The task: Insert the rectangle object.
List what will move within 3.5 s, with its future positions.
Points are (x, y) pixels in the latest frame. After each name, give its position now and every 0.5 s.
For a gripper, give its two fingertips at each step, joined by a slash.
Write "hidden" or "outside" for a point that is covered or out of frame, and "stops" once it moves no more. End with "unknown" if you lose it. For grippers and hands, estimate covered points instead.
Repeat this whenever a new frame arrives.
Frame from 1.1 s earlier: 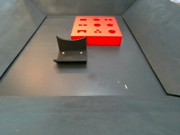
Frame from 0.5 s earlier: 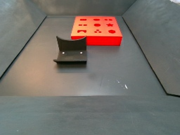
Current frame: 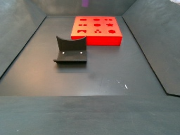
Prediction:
purple rectangular peg: (85, 2) (82, 6) (82, 8) (83, 9) (84, 10) (84, 13) (82, 17) (84, 19)
robot gripper: outside outside (78, 2)/(86, 3) (79, 4)/(87, 4) (80, 6)/(88, 6) (80, 9)/(88, 9) (78, 14)/(86, 14) (80, 16)/(87, 16)

